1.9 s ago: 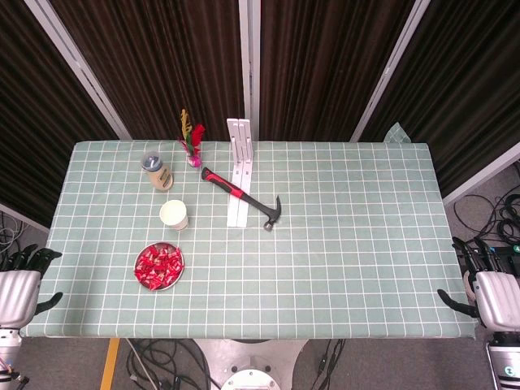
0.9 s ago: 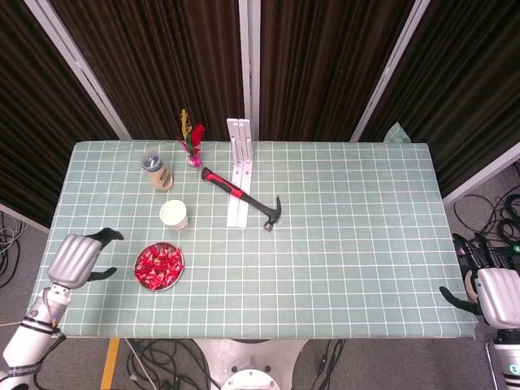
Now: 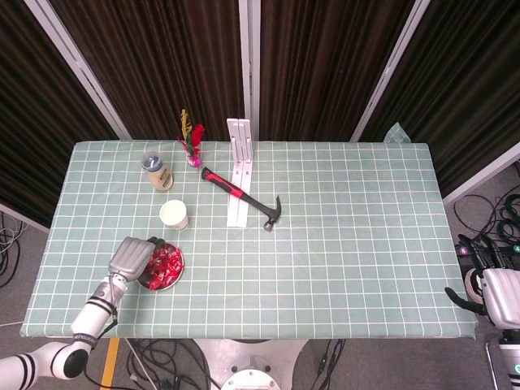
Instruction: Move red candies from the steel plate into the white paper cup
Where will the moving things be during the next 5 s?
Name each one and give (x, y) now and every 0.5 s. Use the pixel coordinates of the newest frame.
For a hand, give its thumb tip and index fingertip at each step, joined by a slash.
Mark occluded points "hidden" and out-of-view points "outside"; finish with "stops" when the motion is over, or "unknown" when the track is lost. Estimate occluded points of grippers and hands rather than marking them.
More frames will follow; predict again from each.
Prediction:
red wrapped candy: (162, 255) (162, 255) (162, 256) (161, 258) (159, 258) (157, 239) (163, 217) (172, 212) (175, 208) (177, 216) (177, 218)
left robot hand: (152, 278)/(165, 245) (154, 277)/(162, 243) (156, 275)/(162, 247) (159, 271)/(165, 253) (160, 267)/(165, 250) (160, 245)/(163, 232) (167, 222)/(170, 209) (177, 216)/(180, 205) (175, 214)/(179, 201) (170, 221)/(174, 202) (149, 248)/(152, 230)

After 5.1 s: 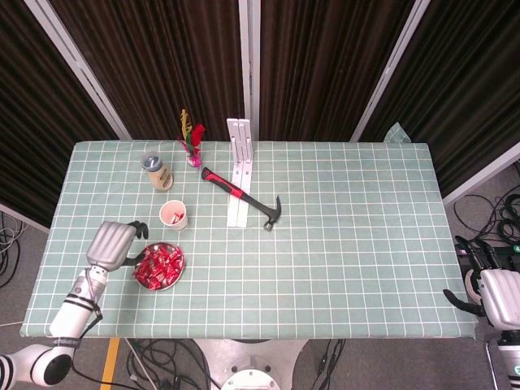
red wrapped candy: (161, 266) (161, 266) (161, 266) (161, 266) (161, 266) (161, 266) (161, 266) (159, 259) (153, 236) (164, 216) (176, 219)
left robot hand: (144, 255)/(147, 237) (147, 281)/(157, 250) (157, 281)/(168, 252) (163, 278)/(170, 254) (158, 276)/(165, 254) (159, 277)/(165, 257) (159, 274)/(166, 258) (159, 267)/(164, 251) (155, 243)/(158, 233) (166, 223)/(170, 214) (169, 218)/(176, 202)

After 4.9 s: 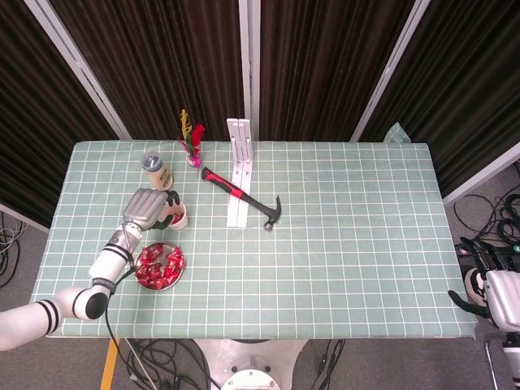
red wrapped candy: (174, 257) (174, 257) (174, 257) (175, 259) (173, 261) (170, 264) (166, 261) (163, 228) (173, 217) stops
left robot hand: (171, 216)/(179, 203) (158, 227)/(163, 200) (171, 272)/(182, 246) (168, 276)/(182, 253) (169, 274)/(178, 255) (168, 271)/(173, 258) (166, 268)/(170, 256) (162, 234)/(166, 223) (166, 218)/(172, 208) (159, 227)/(168, 201) (138, 262)/(147, 233)
right robot hand: (448, 292)/(461, 238) (446, 291)/(457, 237) (444, 292)/(454, 238) (444, 292)/(454, 238) (444, 292)/(454, 239) (444, 292)/(454, 239) (443, 292)/(453, 239) (443, 292)/(454, 238) (447, 292)/(458, 238) (445, 291)/(455, 237) (440, 291)/(449, 238)

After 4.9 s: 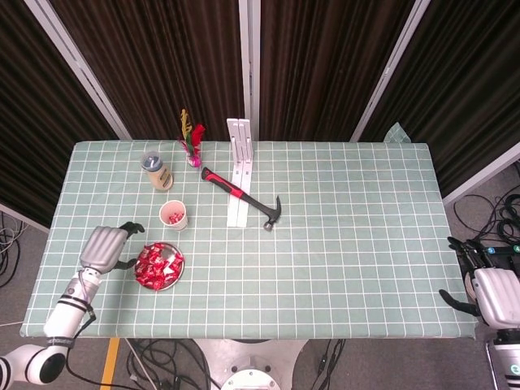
red wrapped candy: (155, 250) (155, 250) (155, 254) (153, 258) (150, 260) (150, 260) (154, 253) (161, 216) (166, 207) (170, 216) (171, 218)
left robot hand: (136, 260)/(144, 231) (147, 269)/(158, 241) (153, 273)/(162, 246) (155, 271)/(159, 249) (153, 269)/(155, 252) (154, 269)/(155, 253) (158, 262)/(160, 249) (164, 223)/(168, 212) (167, 214)/(172, 205) (168, 215)/(176, 198) (148, 244)/(156, 222)

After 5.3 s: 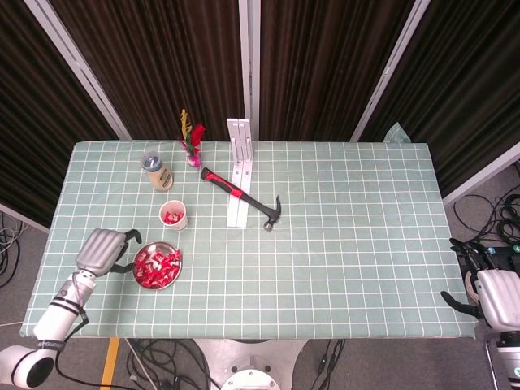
red wrapped candy: (149, 267) (149, 267) (149, 267) (152, 266) (151, 246) (168, 212) (179, 213) stops
left robot hand: (133, 265)/(141, 242) (141, 277)/(151, 254) (146, 275)/(154, 254) (148, 274)/(158, 261) (147, 251)/(153, 240) (163, 217)/(169, 206) (164, 223)/(171, 203) (137, 250)/(143, 231) (140, 268)/(149, 248) stops

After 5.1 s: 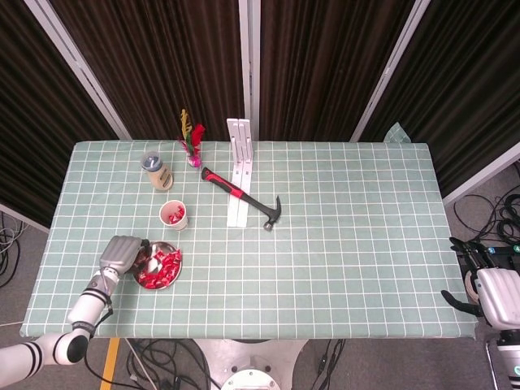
red wrapped candy: (141, 258) (156, 231) (171, 213) (175, 213) stops
red wrapped candy: (141, 272) (141, 272) (141, 272) (141, 272) (141, 272) (141, 272) (141, 272) (143, 270) (145, 264) (161, 234) (176, 210)
left robot hand: (142, 265)/(148, 252) (157, 236)/(160, 226) (169, 218)/(174, 206) (165, 220)/(173, 197) (150, 253)/(157, 233) (146, 272)/(153, 254) (145, 280)/(151, 264) (144, 278)/(149, 265) (144, 271)/(149, 261) (160, 242)/(165, 232) (176, 218)/(182, 208)

